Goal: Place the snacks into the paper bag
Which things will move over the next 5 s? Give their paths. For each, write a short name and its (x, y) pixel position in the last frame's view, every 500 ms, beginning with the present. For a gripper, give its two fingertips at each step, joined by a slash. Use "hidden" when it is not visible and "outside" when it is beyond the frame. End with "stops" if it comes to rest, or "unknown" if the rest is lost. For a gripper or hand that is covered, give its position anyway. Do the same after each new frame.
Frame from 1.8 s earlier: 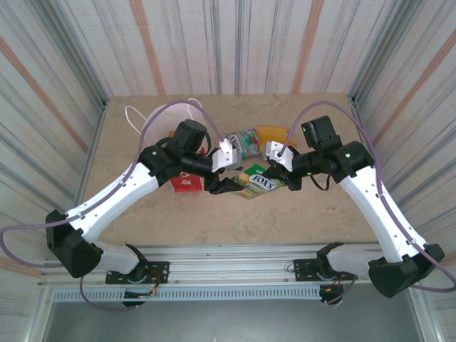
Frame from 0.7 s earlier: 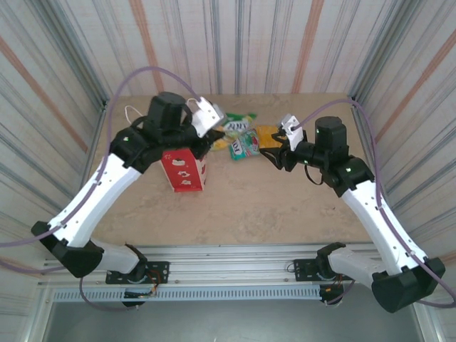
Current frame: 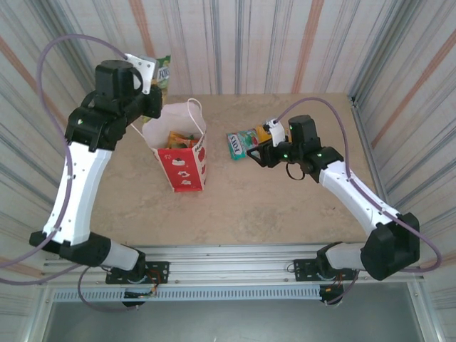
green Fox's candy packet: (157, 88) (176, 123) (182, 133) (184, 139) (186, 143) (186, 143) (186, 143) hidden hidden hidden hidden
yellow snack pouch: (274, 140) (274, 140) (274, 140) (274, 140) (274, 140) (274, 140) (274, 140) (274, 140) (273, 142) (273, 149) (276, 157)
robot's left gripper: (154, 90)/(157, 91) (175, 123)/(177, 123) (181, 135)/(183, 136) (178, 137)/(186, 139) (172, 118)/(186, 121) (205, 111)/(218, 121) (242, 130)/(252, 140) (253, 127)/(262, 137) (254, 127)/(263, 136) (249, 132)/(258, 142) (253, 140)/(262, 149)
robot's right gripper: (248, 153)/(259, 147) (247, 158)/(257, 153) (246, 160)/(257, 154) (246, 159)/(257, 154) (256, 150)/(267, 149) (285, 137)/(295, 144) (289, 130)/(297, 137) (284, 128)/(291, 135) (284, 129)/(285, 130) (282, 127)/(282, 127) (281, 133)/(281, 133)

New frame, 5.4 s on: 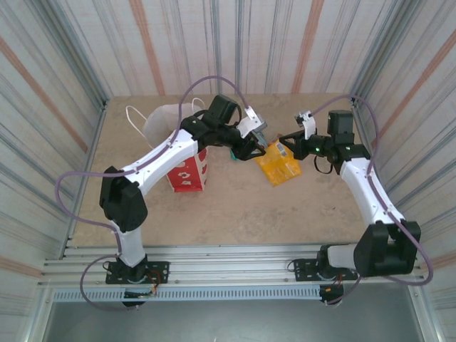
yellow snack pouch: (278, 162) (265, 148) (253, 134) (240, 120) (195, 114) (160, 112) (169, 122) (178, 132) (185, 140) stops
robot's left gripper: (257, 142)/(264, 153) (270, 153)/(271, 166) (268, 163)/(268, 163) (234, 118)/(234, 118) (165, 92)/(165, 92) (169, 113)/(169, 113) (188, 130)/(188, 130) (172, 128)/(184, 128) (166, 113)/(181, 116) (171, 129)/(184, 132) (177, 124)/(189, 129)
robot's right gripper: (280, 140)/(280, 140) (276, 145)/(276, 145) (274, 145)/(276, 142) (273, 144)/(282, 136) (257, 154)/(265, 150) (250, 158)/(258, 155) (248, 158)/(256, 155) (251, 156)/(261, 154) (247, 146)/(261, 142) (254, 133)/(268, 132) (252, 140)/(264, 140)

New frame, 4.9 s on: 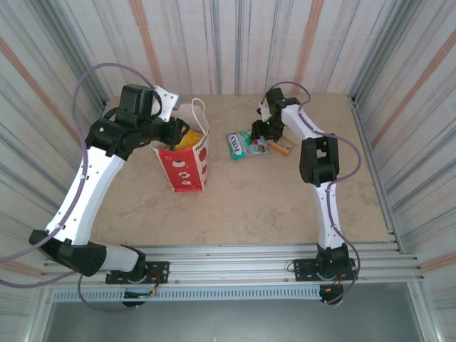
teal Fox's candy packet: (247, 143) (243, 145) (248, 152) (253, 159) (256, 163) (256, 163) (251, 165) (220, 127) (203, 120) (193, 126) (184, 133)
robot's left gripper: (175, 124)/(188, 128) (180, 125)/(193, 130) (183, 127)/(195, 132) (200, 135)/(210, 143) (226, 149)/(235, 161) (244, 152)/(251, 165) (251, 159)/(252, 163) (216, 123)/(220, 127) (154, 100)/(160, 101) (173, 117)/(178, 117) (181, 129)/(186, 128)
robot's right gripper: (252, 139)/(265, 139) (253, 140)/(256, 140) (257, 145)/(257, 145) (261, 152)/(261, 152) (265, 155)/(265, 155) (266, 156)/(266, 156) (265, 155)/(266, 154) (268, 145)/(278, 135) (262, 147)/(272, 138) (256, 152)/(266, 144) (255, 152)/(265, 145)

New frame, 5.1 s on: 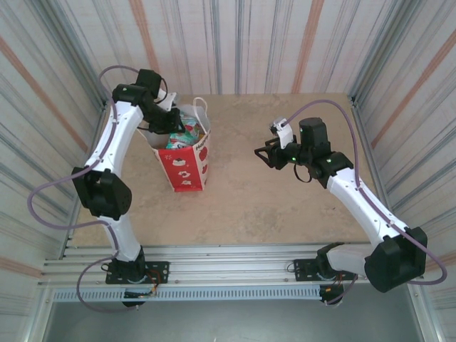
small orange snack packet: (282, 145) (282, 145) hidden (282, 145) (282, 145) (283, 146) (274, 138) (247, 122) (231, 121) (217, 120) (184, 120)
robot's left gripper: (179, 132)/(184, 131) (166, 125)/(177, 125) (177, 128)/(188, 129) (179, 120)/(192, 125) (176, 118)/(189, 123) (176, 117)/(189, 122) (186, 121)/(200, 128) (209, 127)/(222, 133) (215, 124)/(227, 129) (215, 122)/(216, 123) (169, 121)/(170, 121)
robot's right gripper: (256, 152)/(265, 145) (255, 154)/(264, 146) (261, 145)/(273, 141) (284, 144)/(293, 148) (284, 147)/(293, 152) (288, 147)/(288, 147) (282, 143)/(283, 143) (255, 126)/(255, 126) (240, 127)/(240, 127) (233, 127)/(238, 124) (232, 128)/(239, 124)

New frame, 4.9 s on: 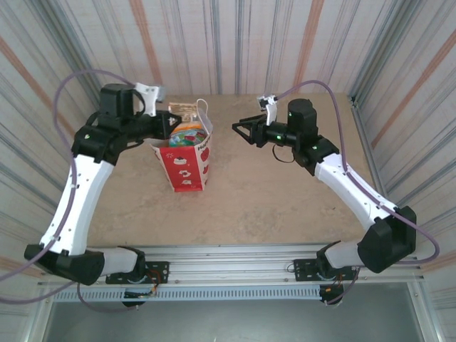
teal Fox's candy packet: (187, 140) (187, 140) (187, 140) (187, 140) (187, 140) (189, 139) (217, 141) (237, 142) stops
small orange snack packet: (184, 117) (185, 131) (187, 140) (188, 140) (188, 140) (191, 140) (220, 142) (242, 144) stops
red and white paper bag: (179, 148) (179, 148) (179, 148) (179, 148) (179, 148) (185, 147) (213, 148) (234, 150) (238, 150) stops
robot's left gripper: (179, 120)/(180, 120) (170, 125)/(172, 125) (162, 123)/(176, 121) (129, 119)/(149, 117) (125, 124)/(145, 121) (139, 123)/(152, 121) (177, 121)/(178, 121) (193, 122)/(206, 123) (143, 124)/(171, 123) (140, 163)/(166, 163) (139, 161)/(163, 161)
robot's right gripper: (233, 127)/(240, 123) (223, 124)/(230, 121) (206, 118)/(213, 115) (193, 112)/(201, 110) (193, 110)/(193, 110) (211, 115)/(211, 115) (242, 117)/(242, 117) (259, 117)/(267, 115) (286, 124)/(309, 122) (302, 165)/(325, 169) (305, 159)/(327, 163)

